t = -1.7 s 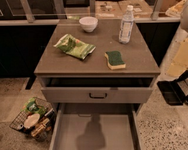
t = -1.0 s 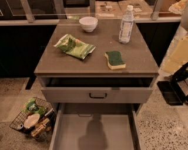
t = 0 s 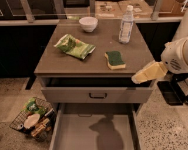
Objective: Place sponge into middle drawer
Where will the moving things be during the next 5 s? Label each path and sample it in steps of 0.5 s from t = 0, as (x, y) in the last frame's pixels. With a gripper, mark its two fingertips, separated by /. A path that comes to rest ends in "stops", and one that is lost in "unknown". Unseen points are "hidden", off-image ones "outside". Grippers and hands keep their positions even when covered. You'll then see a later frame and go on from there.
robot gripper: (133, 80)/(166, 45) (125, 68)/(160, 38) (123, 62)/(160, 33) (120, 60)/(158, 33) (112, 62)/(147, 42) (104, 66)/(137, 47) (99, 68)/(130, 50) (99, 69)/(129, 54) (100, 67)/(126, 55) (103, 64)/(122, 55) (105, 62)/(120, 55)

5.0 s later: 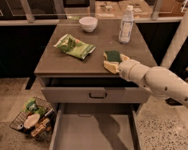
green and yellow sponge: (113, 59) (113, 58) (118, 55) (127, 51) (139, 56) (148, 66) (146, 82) (143, 96) (141, 104) (135, 112) (126, 124)
robot gripper: (105, 62)/(120, 55) (105, 62)/(120, 55) (110, 60)/(127, 51) (119, 56)/(136, 47) (130, 63)/(147, 50) (140, 74)/(156, 59) (140, 91)/(153, 75) (138, 105)/(148, 88) (137, 113)/(145, 95) (131, 122)/(138, 104) (124, 134)/(129, 116)

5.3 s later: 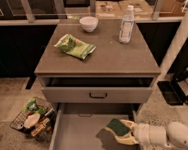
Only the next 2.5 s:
green and yellow sponge: (118, 129) (110, 133) (107, 134) (106, 135) (106, 136) (105, 137)
robot gripper: (116, 137)/(121, 120) (107, 142)/(113, 126) (105, 143)/(110, 127) (104, 143)/(110, 127) (103, 145)/(109, 128) (103, 147)/(108, 129)

